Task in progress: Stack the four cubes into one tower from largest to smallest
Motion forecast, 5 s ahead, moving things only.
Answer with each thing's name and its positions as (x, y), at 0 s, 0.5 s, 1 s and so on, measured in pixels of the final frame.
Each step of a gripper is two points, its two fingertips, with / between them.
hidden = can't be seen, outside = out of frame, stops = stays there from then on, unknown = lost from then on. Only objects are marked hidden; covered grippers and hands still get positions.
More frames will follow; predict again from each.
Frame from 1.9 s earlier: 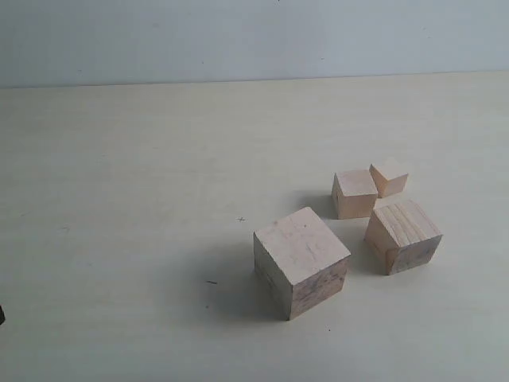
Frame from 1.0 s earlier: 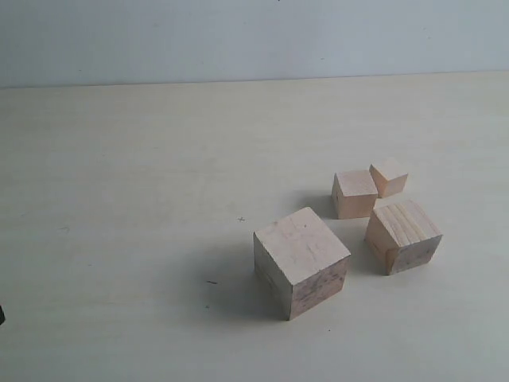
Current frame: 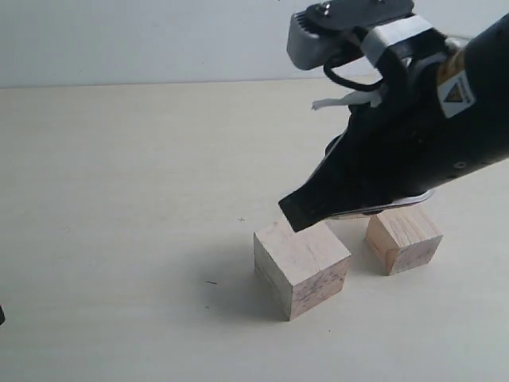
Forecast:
largest wooden cube: (301, 263) (301, 263) (301, 263) (301, 263) (301, 262) (298, 255) (301, 245) stops
robot's right gripper: (318, 198)/(320, 197) (283, 253)/(354, 212) (265, 252)/(335, 221) (265, 261)/(328, 222) (270, 275)/(328, 242) (261, 254)/(326, 243) (264, 241)/(330, 238) (255, 181)/(335, 175) (368, 193)/(458, 180) (377, 208)/(457, 194) (369, 232)/(439, 215)

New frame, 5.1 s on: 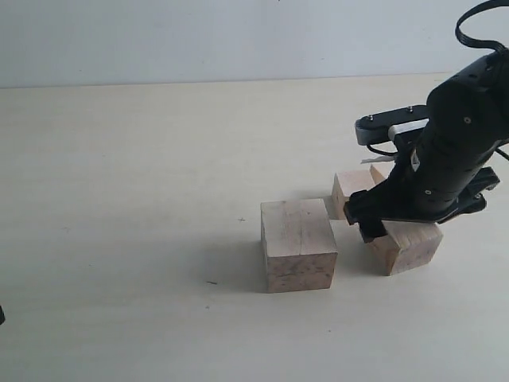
second-largest striped wooden cube: (403, 236) (403, 232) (393, 211) (357, 188) (334, 194) (316, 203) (312, 210) (309, 209) (304, 213) stops
robot's right gripper: (367, 235)/(435, 218) (370, 243)/(418, 232) (374, 213)/(430, 211) (323, 177)/(385, 169) (292, 199)/(352, 190) (280, 208)/(339, 201) (280, 213)/(337, 206) (276, 211)/(333, 205) (271, 214)/(328, 208) (270, 217)/(326, 212) (259, 215)/(324, 210)

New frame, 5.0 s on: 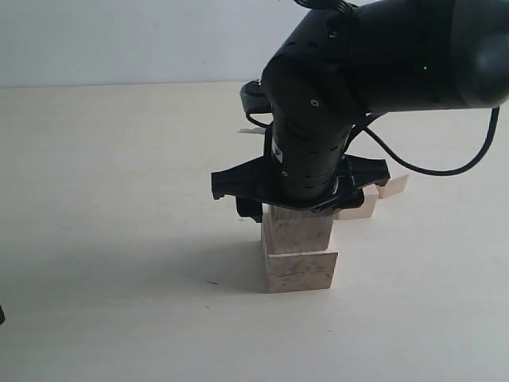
second-smallest wooden cube: (355, 194) (355, 194) (355, 194) (355, 194) (355, 194) (355, 194) (355, 194) (372, 149) (340, 134) (311, 150) (320, 159)
robot's right gripper: (259, 215)/(324, 210) (273, 163)/(342, 159) (332, 97)/(408, 93) (347, 167)/(407, 161) (320, 159)/(374, 154) (330, 176)/(383, 170) (329, 198)/(380, 190) (348, 152)/(391, 147) (313, 131)/(366, 123) (278, 147)/(336, 142) (290, 157)/(345, 152)

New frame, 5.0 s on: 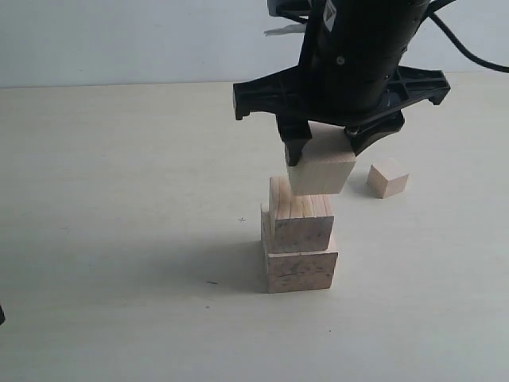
second-smallest wooden cube: (320, 159) (309, 168) (308, 174) (309, 178) (303, 166) (299, 162) (299, 163) (303, 161) (309, 163) (307, 166) (306, 170)
robot's right gripper: (290, 157)/(345, 152) (274, 169)/(328, 167) (277, 169)/(331, 165) (280, 179)/(333, 174) (269, 156)/(323, 152) (268, 162)/(321, 157) (269, 162)/(322, 157) (269, 159)/(322, 154) (283, 149)/(338, 144) (276, 164)/(330, 159) (273, 175)/(326, 169)

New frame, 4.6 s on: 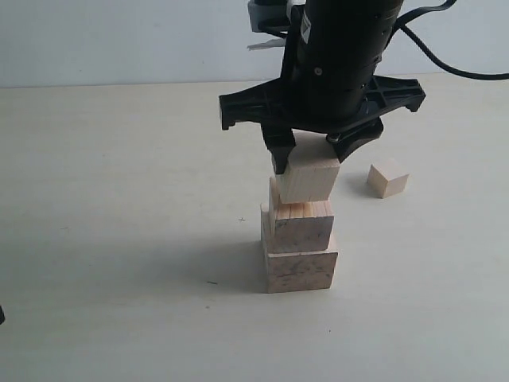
robot's right gripper: (276, 166)/(330, 160) (273, 174)/(326, 169) (276, 172)/(329, 167) (276, 172)/(329, 167) (275, 175)/(328, 170) (274, 176)/(329, 171) (271, 165)/(342, 157) (330, 96)/(416, 84) (458, 90)/outside (377, 154)/(431, 139) (365, 165)/(409, 146)

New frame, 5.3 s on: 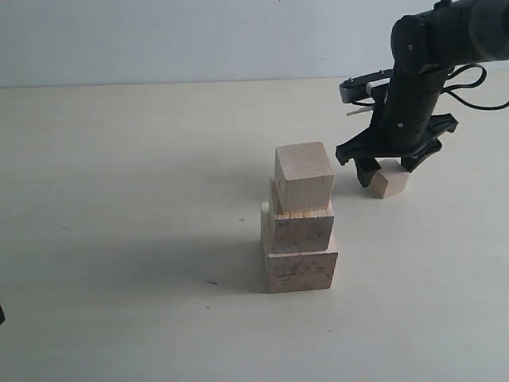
smallest wooden cube: (388, 178) (386, 166) (385, 129) (340, 112) (297, 96) (306, 94) (328, 102) (314, 116) (307, 134) (310, 139) (310, 144)
robot's right gripper: (364, 182)/(406, 170) (368, 178)/(398, 173) (373, 115)/(412, 111) (305, 102)/(358, 104) (268, 91)/(320, 92) (278, 89)/(328, 84) (302, 102)/(351, 94) (285, 114)/(334, 108) (285, 130)/(331, 121) (286, 138)/(331, 128) (284, 145)/(329, 134)

